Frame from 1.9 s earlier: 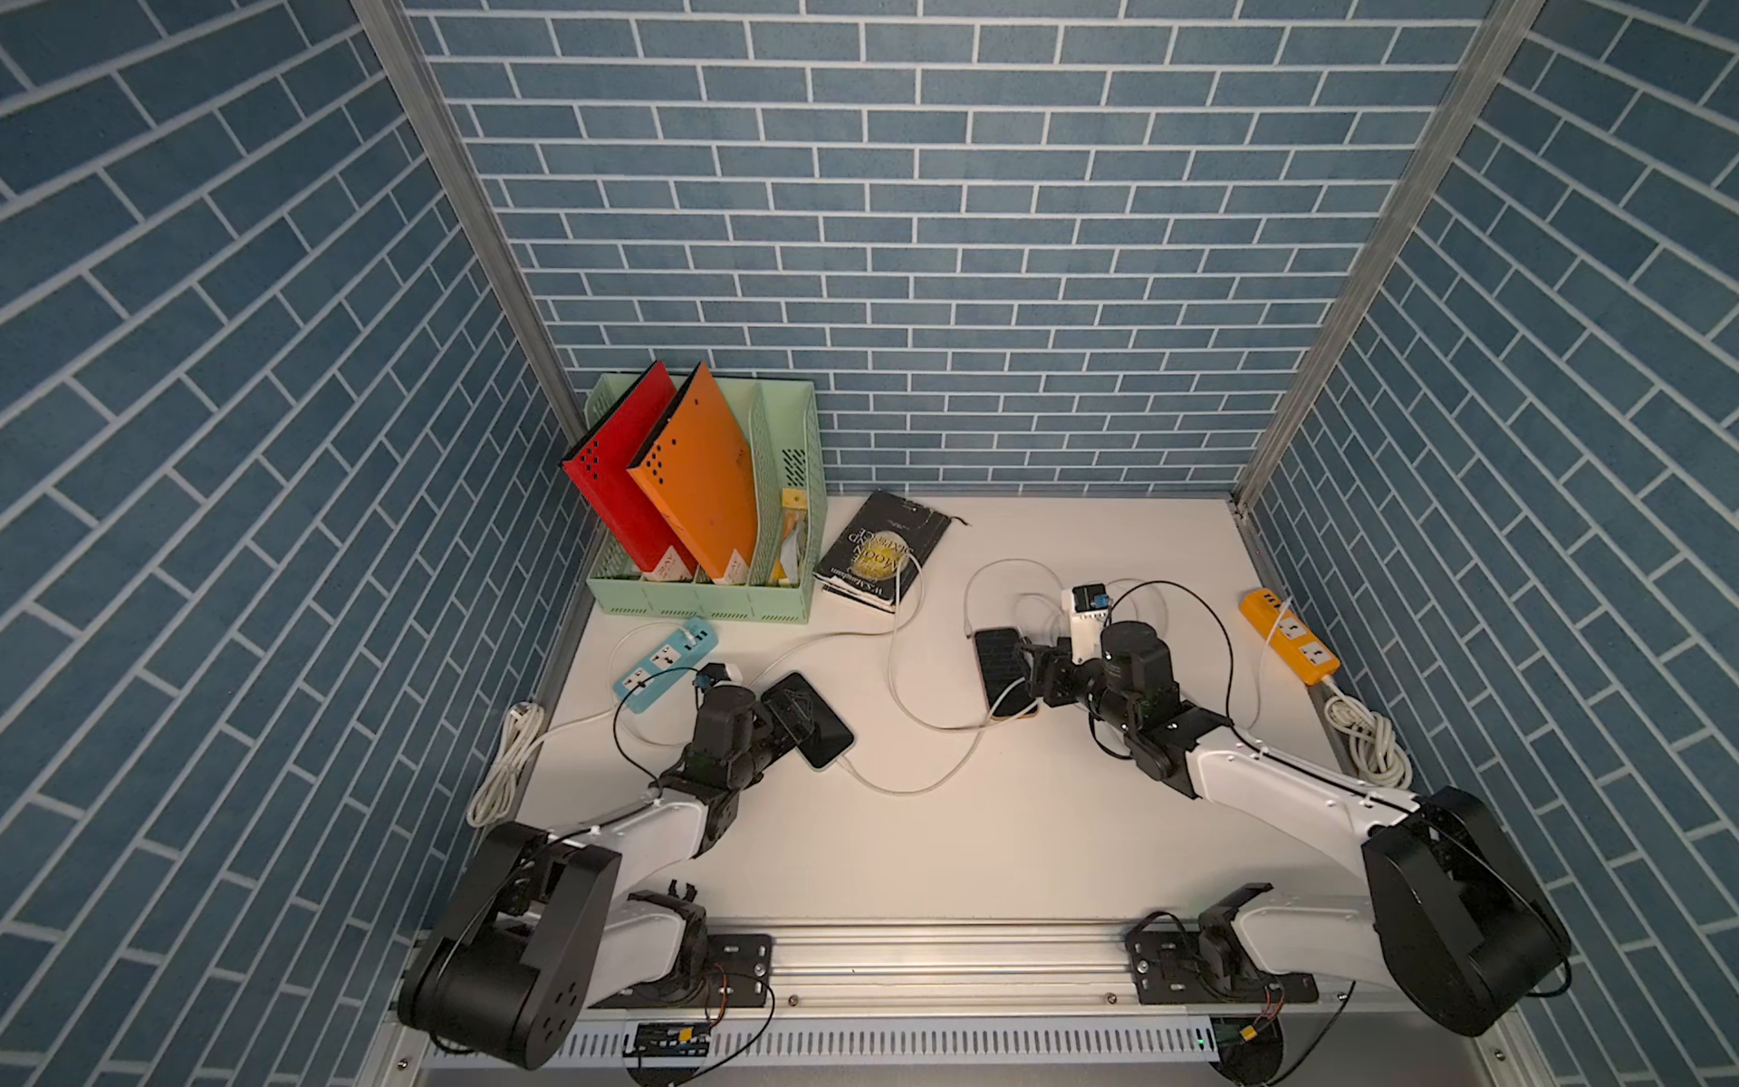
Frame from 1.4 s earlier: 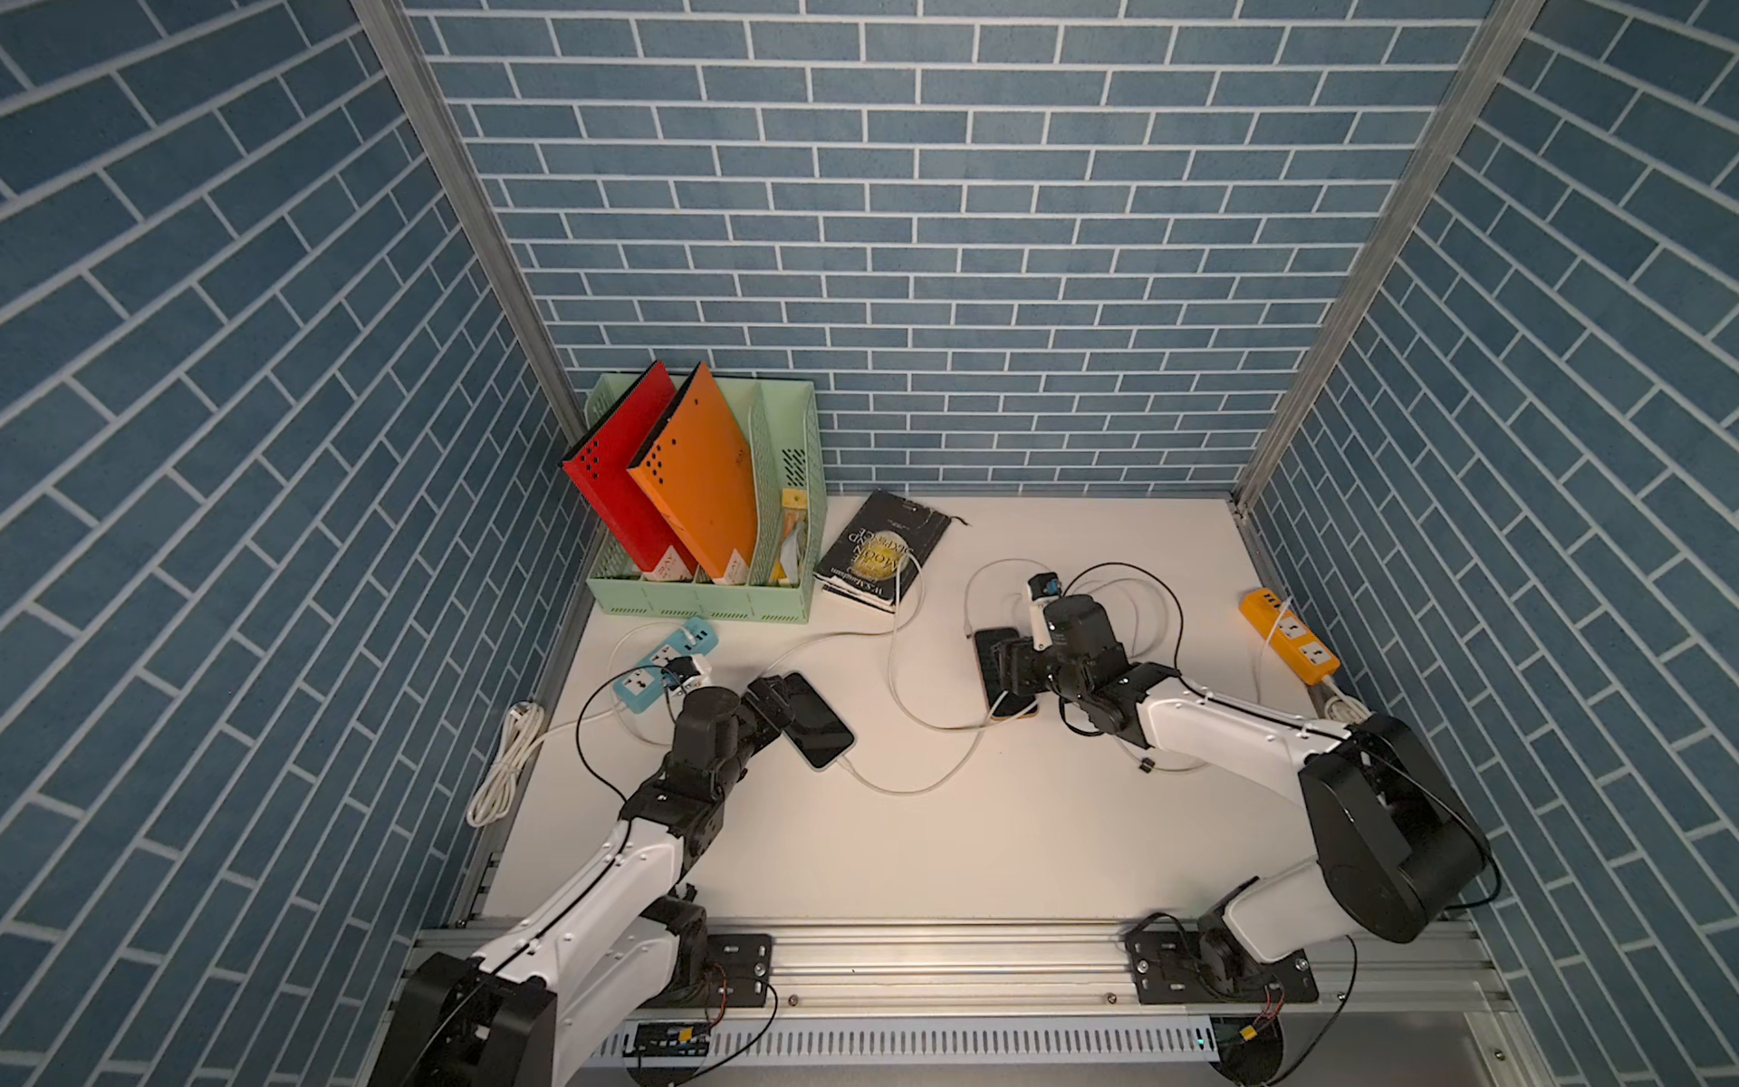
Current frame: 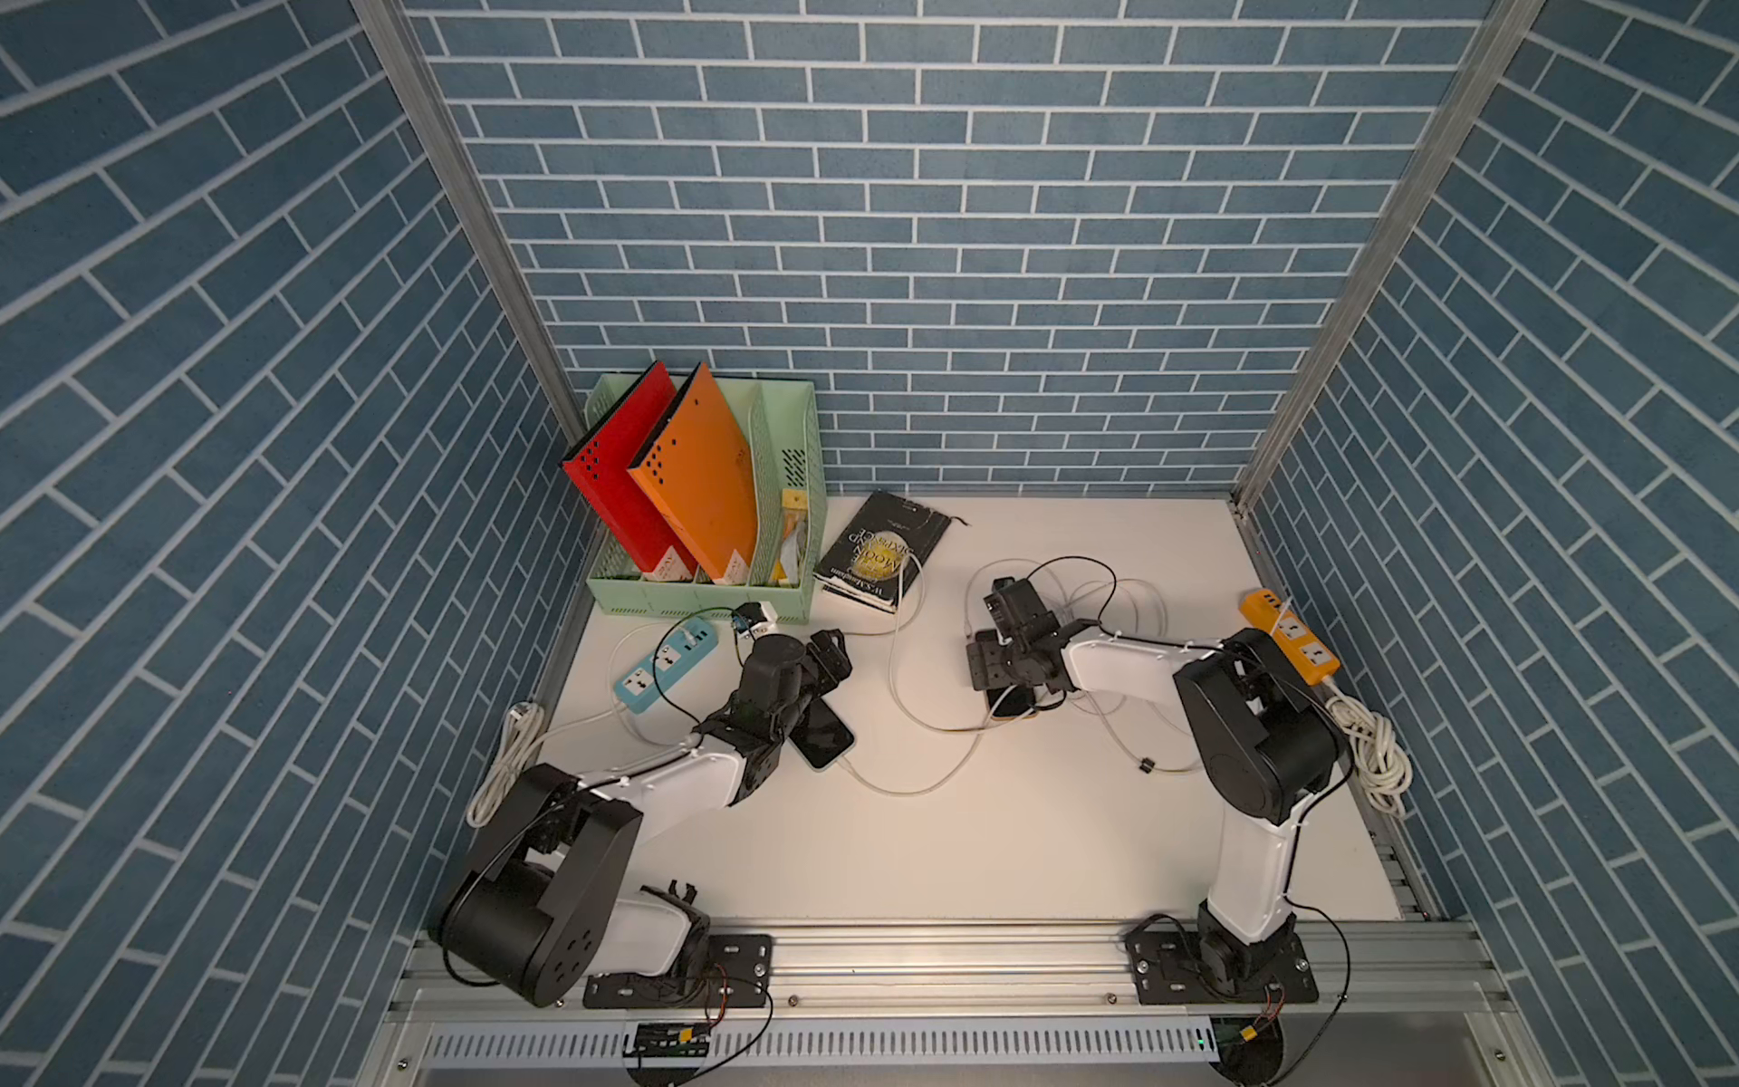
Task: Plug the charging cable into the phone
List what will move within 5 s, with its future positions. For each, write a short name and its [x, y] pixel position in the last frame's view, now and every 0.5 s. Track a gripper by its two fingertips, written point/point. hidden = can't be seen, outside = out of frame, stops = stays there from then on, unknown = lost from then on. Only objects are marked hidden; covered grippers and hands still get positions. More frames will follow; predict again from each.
black smartphone with pink case: [1003, 671] [992, 669] [981, 666] [972, 658] [963, 650] [956, 645] [951, 651] [946, 657] [917, 653] [880, 647] [859, 644]
robot's left gripper: [800, 659]/[842, 635] [800, 661]/[842, 637] [809, 656]/[850, 635] [833, 649]/[867, 634] [879, 647]/[904, 642] [919, 648]/[944, 648] [937, 658]/[958, 658] [945, 663]/[960, 663] [950, 656]/[955, 655] [876, 649]/[881, 648] [863, 646]/[869, 645]
robot's right gripper: [975, 667]/[1028, 657] [963, 657]/[1010, 648] [949, 651]/[995, 641] [934, 630]/[978, 620] [933, 624]/[972, 623] [928, 618]/[965, 620] [927, 627]/[963, 630] [922, 630]/[957, 632] [926, 624]/[962, 623] [978, 562]/[1012, 562] [961, 588]/[990, 557]

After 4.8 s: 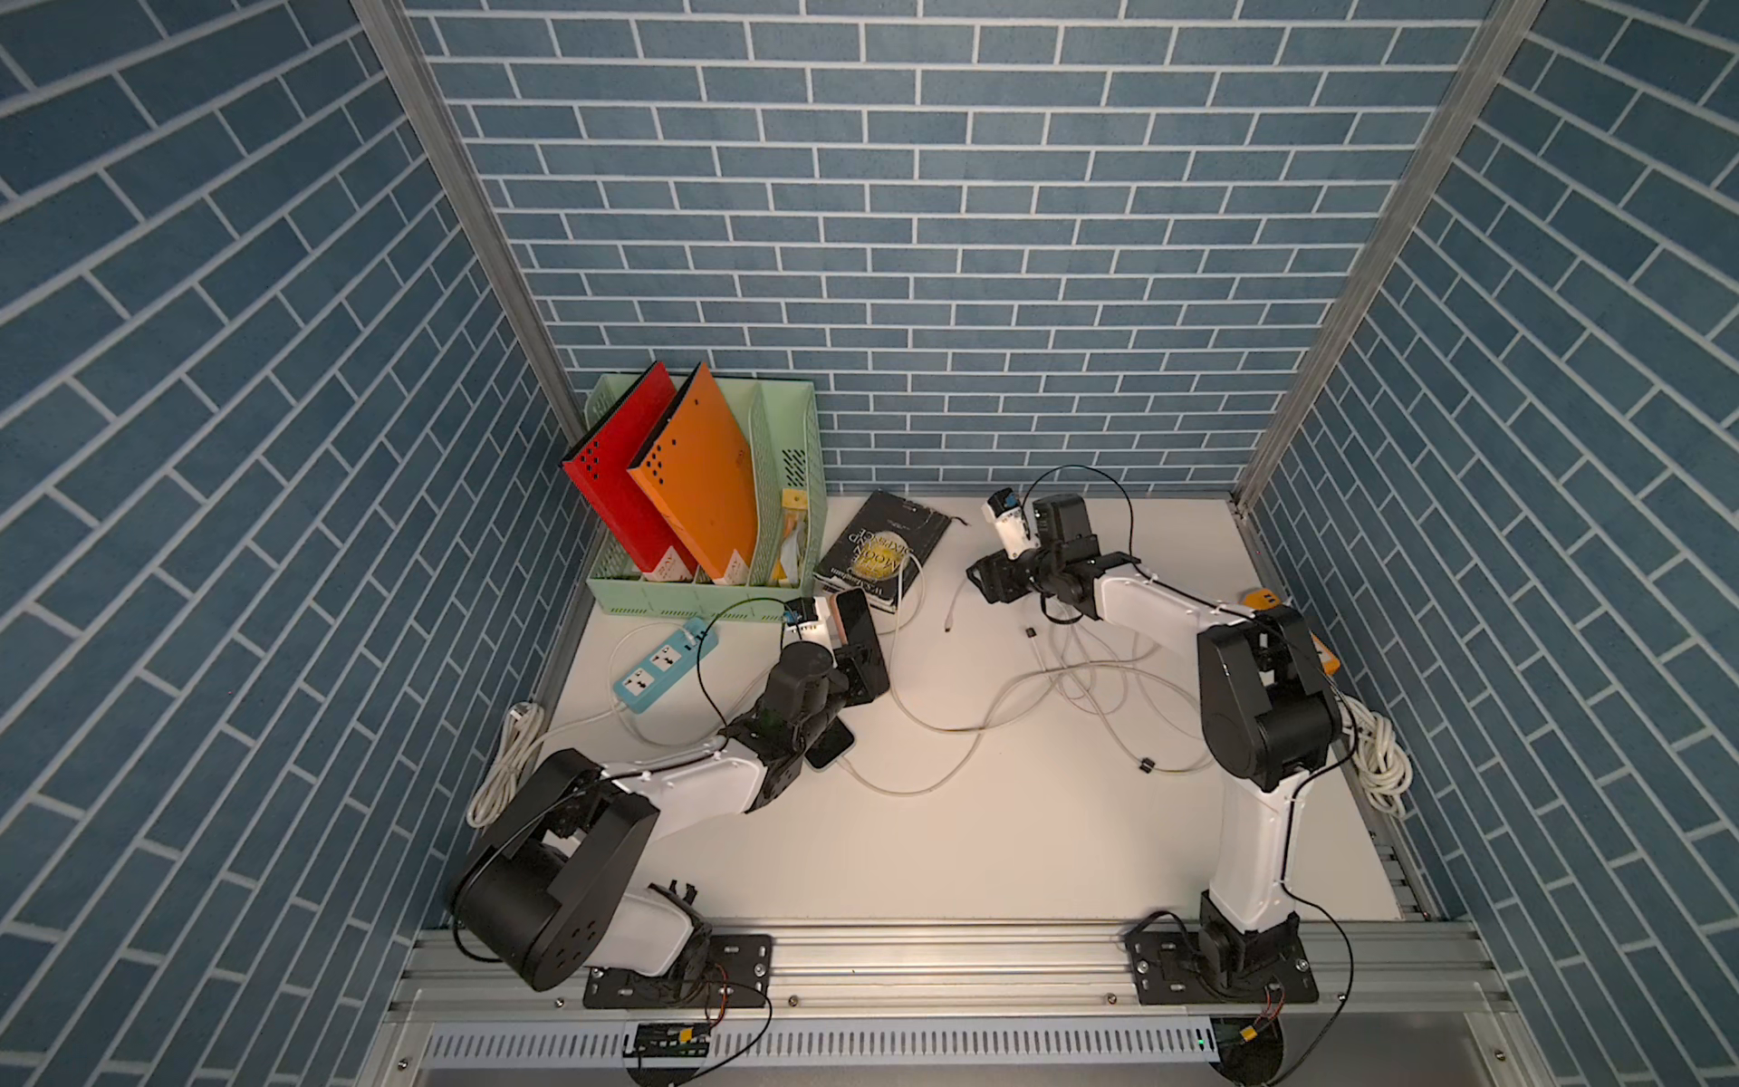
robot's right gripper: [966, 574]/[1001, 558] [961, 609]/[973, 566] [949, 611]/[949, 578] [930, 634]/[931, 609] [956, 669]/[958, 663] [950, 683]/[961, 664] [969, 621]/[986, 600] [979, 670]/[1001, 657] [973, 692]/[994, 681] [979, 688]/[982, 687] [965, 668]/[968, 667]

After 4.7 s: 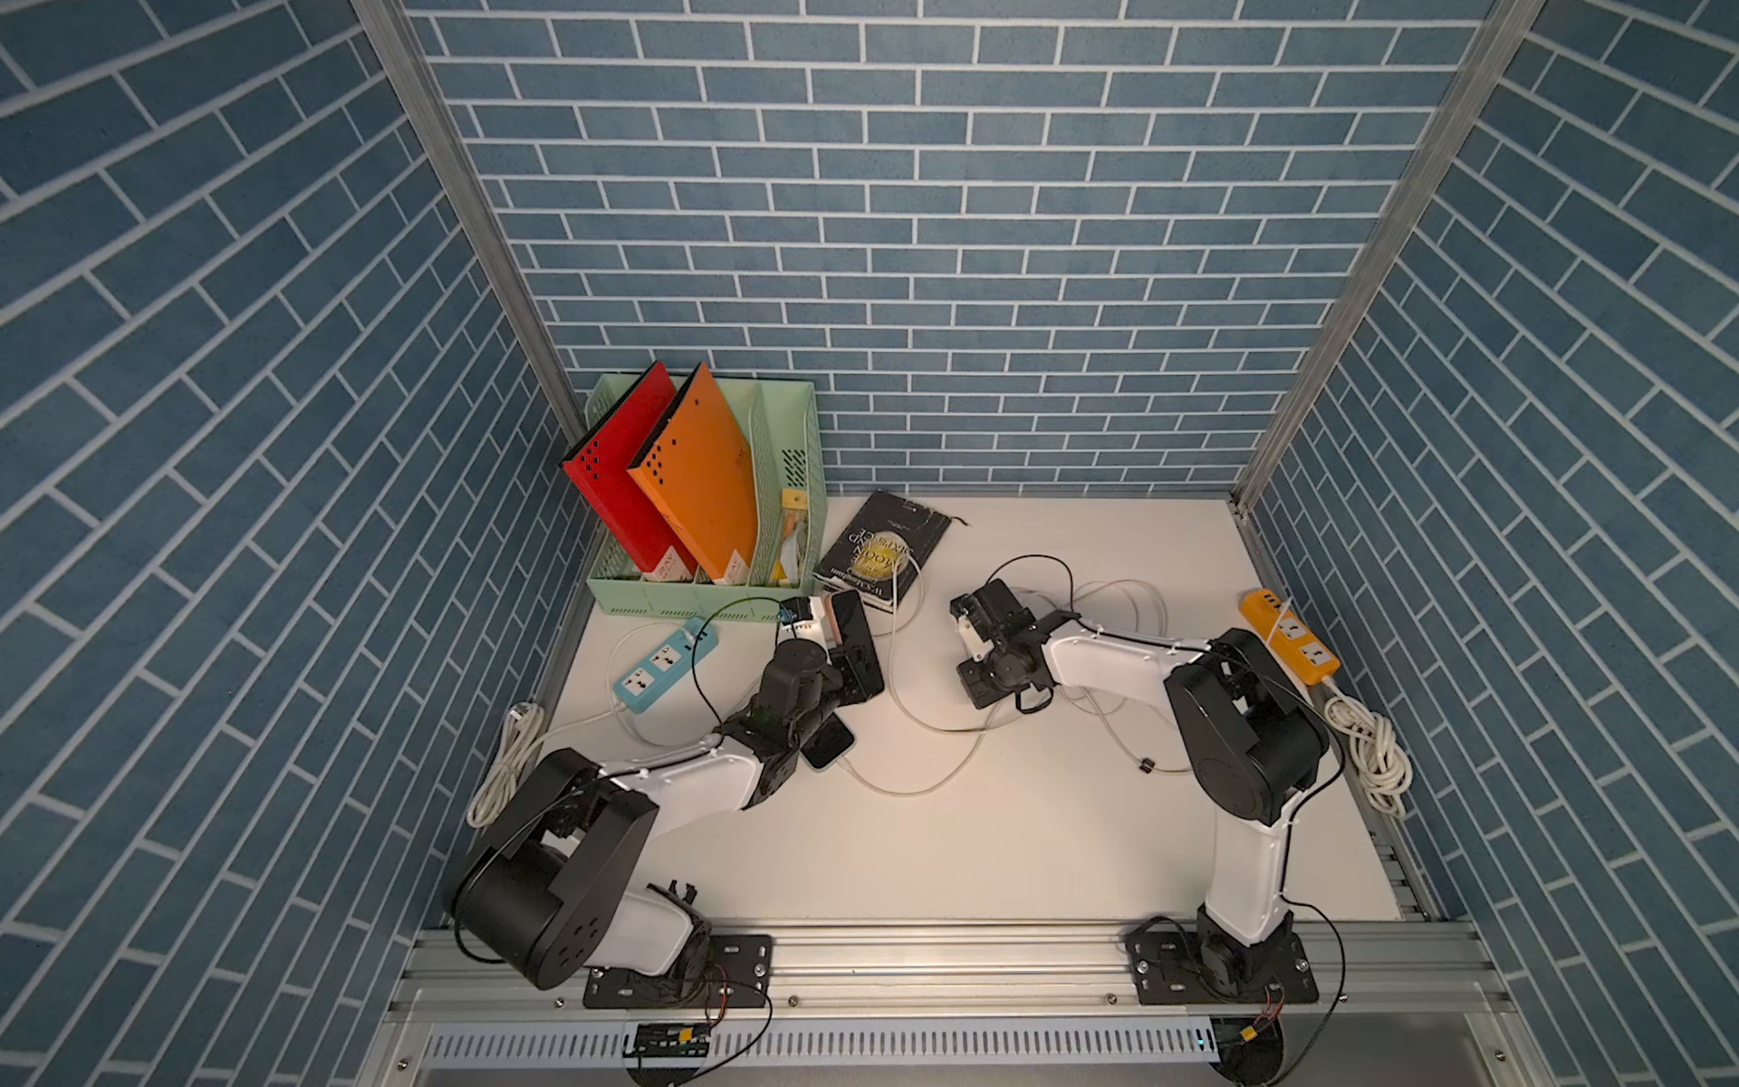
black smartphone with pink case: [853, 647] [851, 647] [848, 647] [848, 647] [835, 645] [790, 651] stops
white charging cable: [1103, 663] [1101, 636] [1098, 609] [1165, 508] [1115, 597] [1100, 653] [1092, 667] stops
robot's left gripper: [859, 648]/[864, 647] [855, 646]/[861, 645] [853, 648]/[858, 647] [852, 649]/[858, 648] [844, 649]/[850, 648] [791, 655]/[797, 653] stops
robot's right gripper: [977, 684]/[979, 683] [944, 613]/[946, 612] [956, 406]/[958, 404] [1223, 57]/[1228, 54] [1000, 325]/[1003, 324] [965, 647]/[967, 647] [913, 749]/[915, 749] [872, 730]/[895, 722] [900, 722]/[912, 700] [915, 730]/[923, 711] [905, 729]/[910, 719]

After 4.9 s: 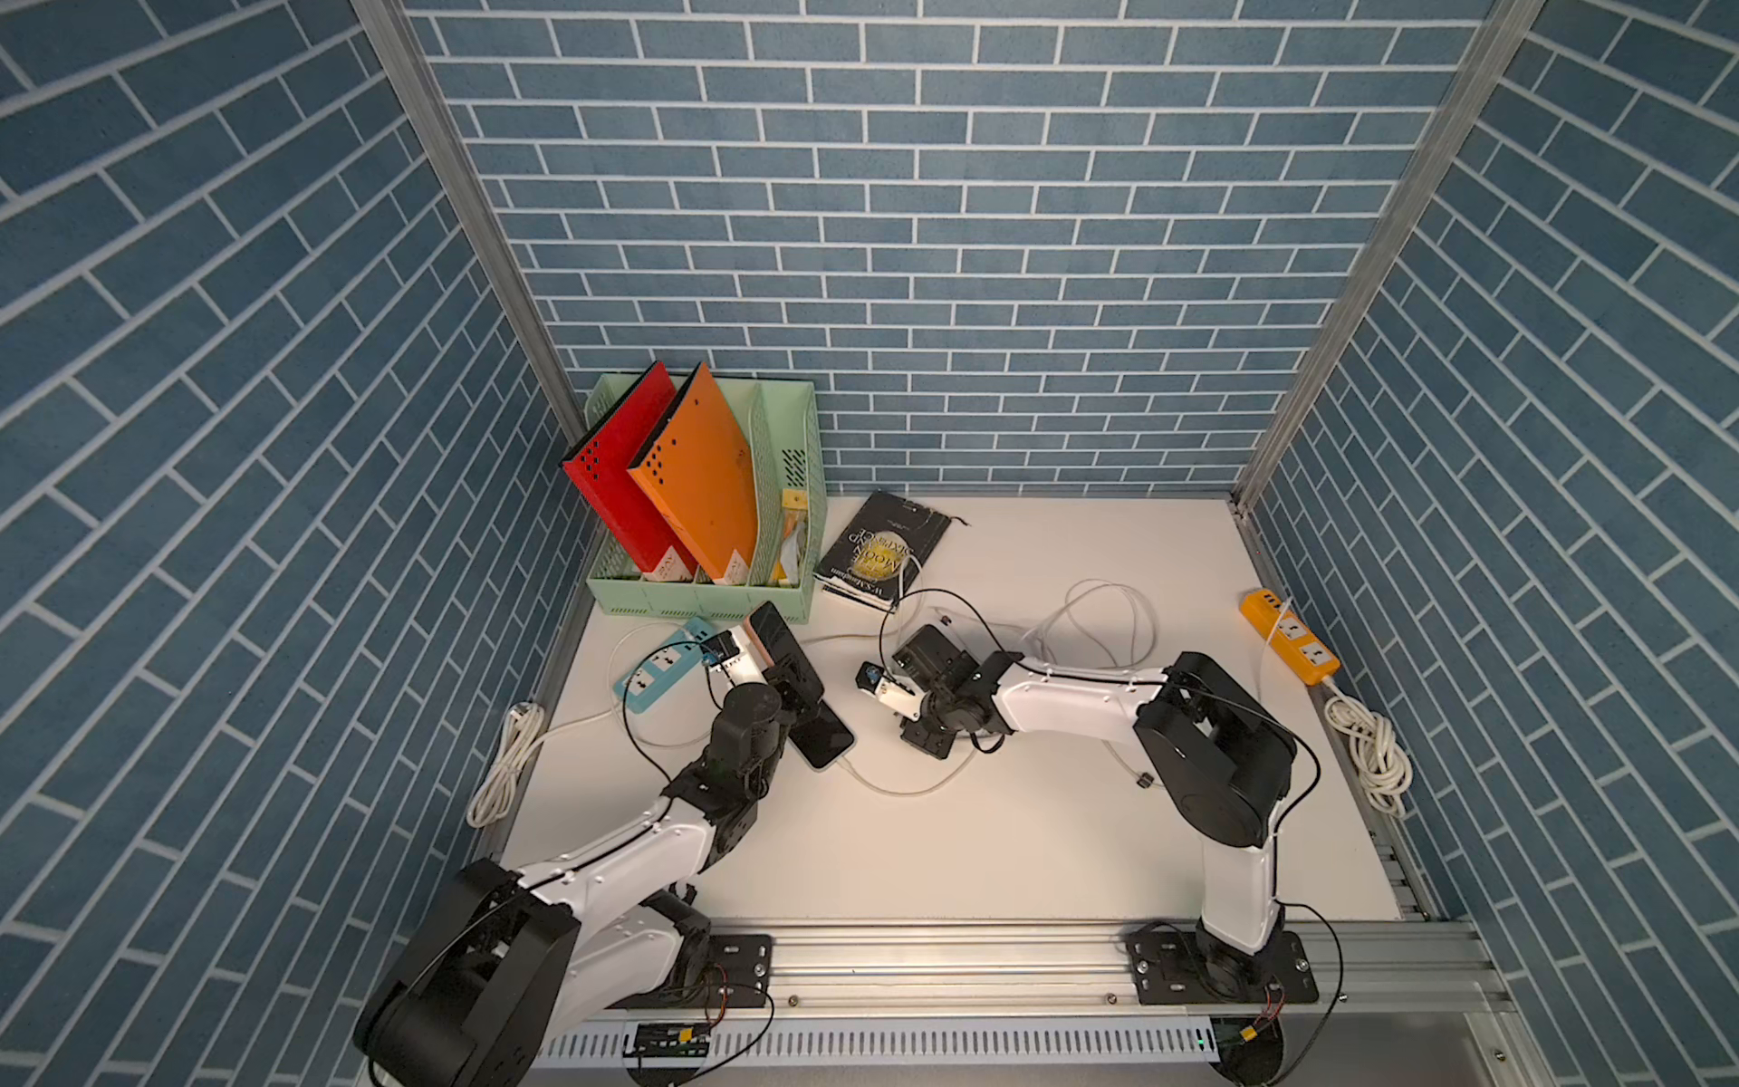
black smartphone with pink case: [780, 655] [780, 655] [793, 650] [841, 627] [877, 609] [892, 605] stops
robot's left gripper: [789, 659]/[795, 657] [788, 660]/[794, 657] [790, 659]/[796, 656] [844, 639]/[848, 639] [900, 608]/[902, 608] stops
robot's right gripper: [908, 731]/[913, 718] [905, 724]/[906, 721] [917, 699]/[919, 696] [942, 699]/[944, 697] [949, 718]/[948, 716] [925, 719]/[925, 718] [924, 712]/[924, 712] [925, 699]/[924, 699] stops

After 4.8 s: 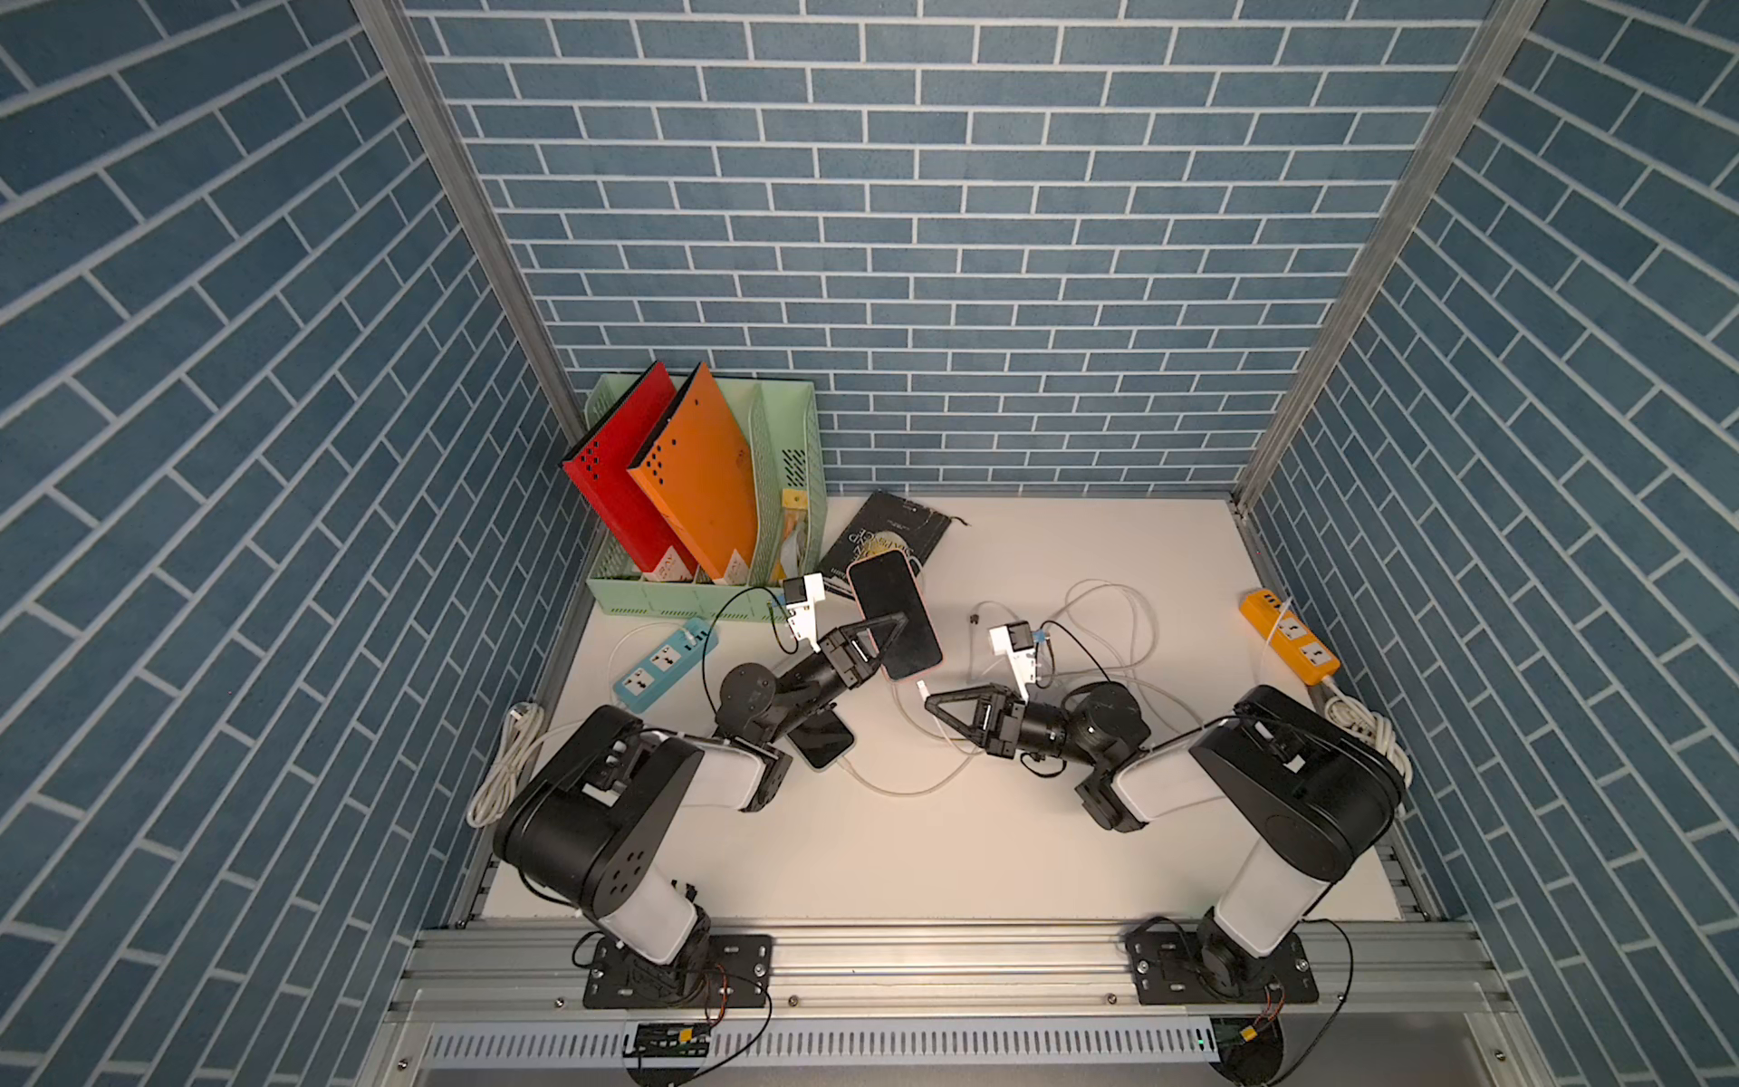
black smartphone with pink case: [894, 614] [893, 613] [892, 612] [891, 611] [888, 607] [883, 598] [890, 611] [907, 639] [908, 657] [901, 654] [888, 659]
robot's left gripper: [904, 618]/[905, 617] [905, 619]/[905, 618] [903, 618]/[904, 617] [902, 616]/[903, 616] [901, 615]/[902, 614] [896, 607]/[896, 606] [909, 620]/[909, 620] [916, 642]/[917, 640] [915, 662]/[917, 656] [908, 655]/[916, 641] [891, 666]/[908, 651]
robot's right gripper: [929, 700]/[928, 700] [930, 695]/[930, 694] [926, 691]/[925, 691] [925, 688]/[924, 688] [923, 681]/[923, 681] [918, 671]/[918, 670] [932, 641]/[929, 640] [995, 636]/[994, 638] [1002, 644]/[1001, 647] stops

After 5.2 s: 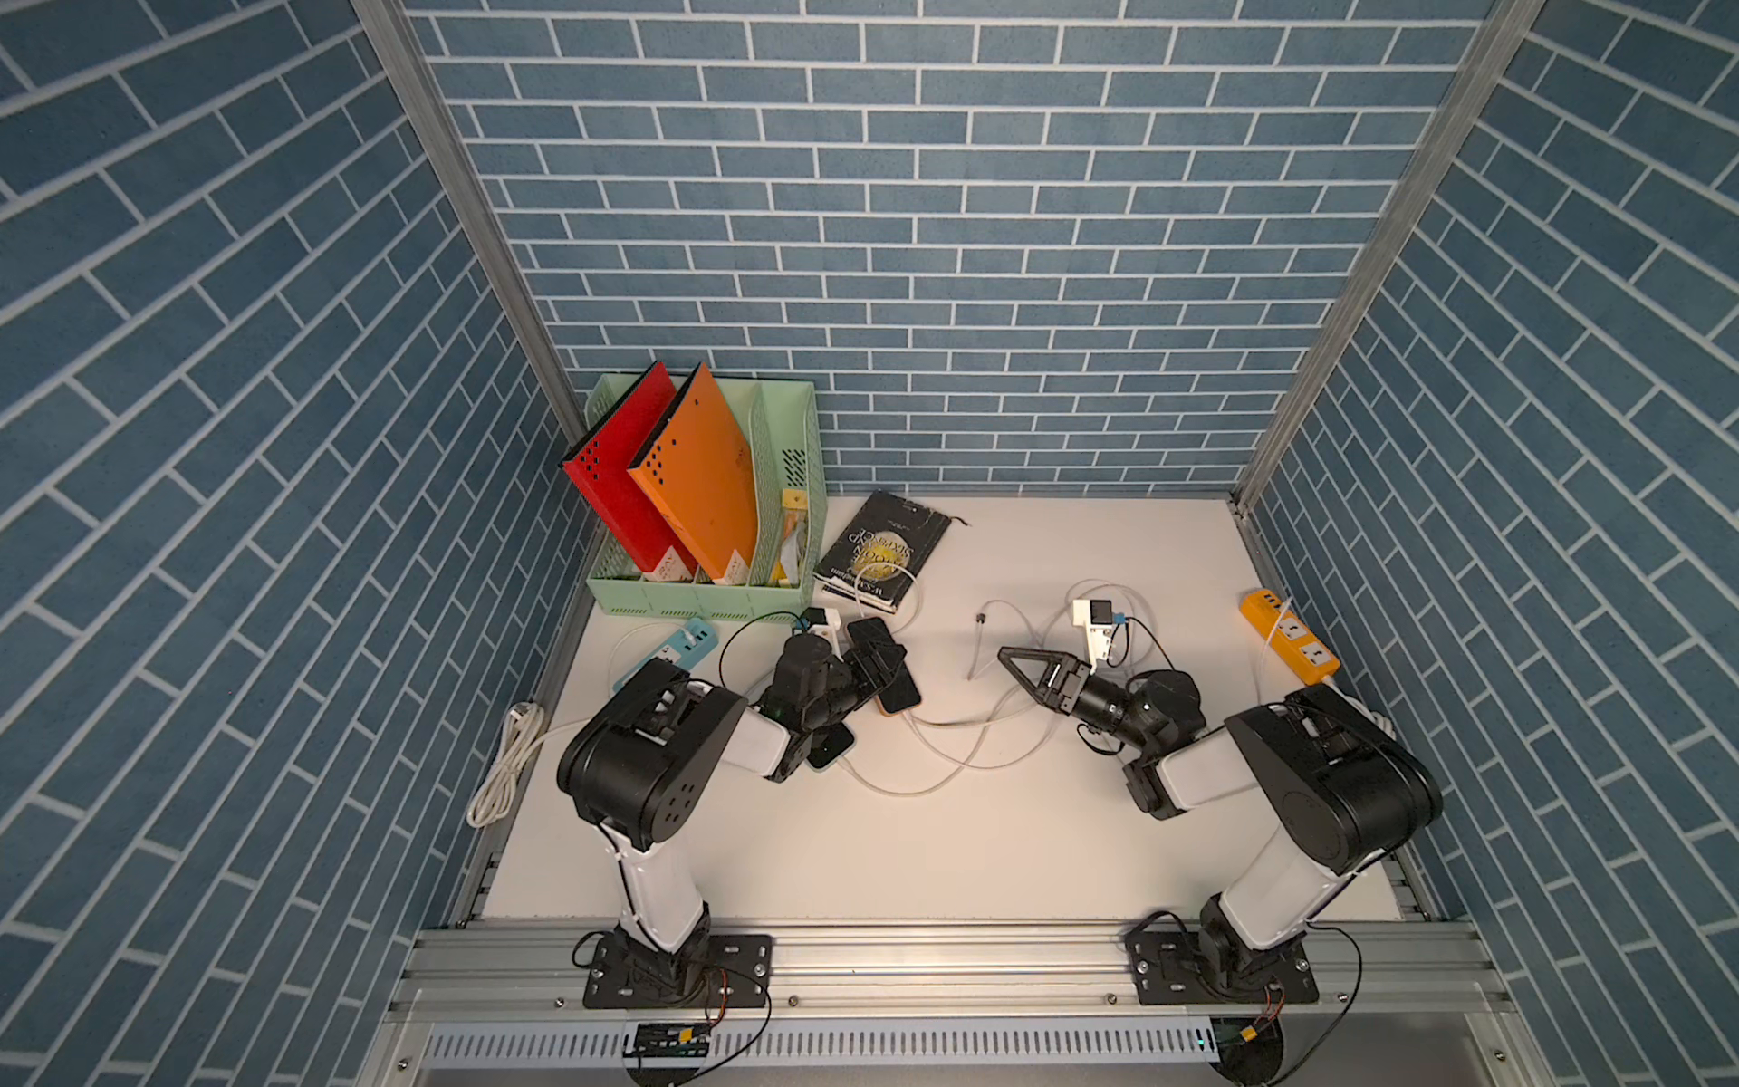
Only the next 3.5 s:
robot's left gripper: [883, 667]/[904, 650] [853, 658]/[895, 638] [741, 647]/[803, 621] [643, 686]/[723, 663] [645, 655]/[720, 640] [623, 667]/[700, 648] [652, 663]/[725, 653] [670, 632]/[740, 629]
robot's right gripper: [1003, 650]/[1002, 653] [1001, 655]/[1001, 658] [1044, 619]/[1070, 618] [1145, 669]/[1220, 679] [1181, 651]/[1256, 669] [1162, 635]/[1235, 645] stops

